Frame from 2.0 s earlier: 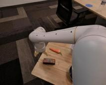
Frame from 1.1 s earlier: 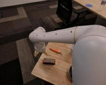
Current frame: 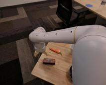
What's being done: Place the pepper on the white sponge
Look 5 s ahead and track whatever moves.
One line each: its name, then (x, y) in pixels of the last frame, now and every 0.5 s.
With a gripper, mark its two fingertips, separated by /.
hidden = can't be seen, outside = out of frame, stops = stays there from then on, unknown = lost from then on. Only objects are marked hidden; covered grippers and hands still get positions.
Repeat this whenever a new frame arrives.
robot's right gripper: (37, 56)/(47, 55) (37, 56)/(47, 55) (37, 56)/(47, 55) (37, 56)/(47, 55) (39, 53)/(49, 52) (43, 52)/(53, 49) (52, 54)/(59, 47) (56, 55)/(60, 46) (56, 53)/(60, 45) (54, 53)/(57, 45) (55, 52)/(58, 44)

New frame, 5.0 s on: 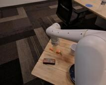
orange pepper: (55, 51) (55, 51) (55, 51) (55, 51) (56, 51) (57, 53) (58, 58) (58, 59) stops
robot's right gripper: (55, 52)/(58, 44) (56, 51)/(58, 44) (55, 52)/(57, 45) (55, 53)/(57, 46) (55, 51)/(56, 48) (57, 50)/(57, 49) (56, 52)/(58, 47) (56, 55)/(59, 45) (57, 57)/(60, 48) (58, 61)/(60, 50) (58, 62)/(59, 52)

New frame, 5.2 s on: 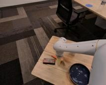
orange pepper: (58, 59) (58, 59) (59, 56) (64, 52) (67, 51) (70, 52) (80, 55) (87, 57) (90, 59) (97, 62) (100, 65)
robot's right gripper: (58, 63)/(59, 52) (59, 60)/(59, 56) (60, 56)/(60, 55) (67, 51)/(67, 51) (68, 51)/(68, 51) (71, 52)/(71, 51) (82, 56)/(82, 55) (89, 58)/(89, 58) (91, 60)/(92, 60) (100, 64)/(101, 63) (102, 67)/(102, 67)

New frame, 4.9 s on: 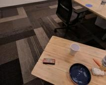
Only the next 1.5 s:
orange pepper: (100, 65) (100, 67) (100, 71) (100, 71)
robot's right gripper: (102, 67)/(102, 66) (102, 70)/(103, 69) (103, 74)/(104, 73) (103, 74)/(103, 73)

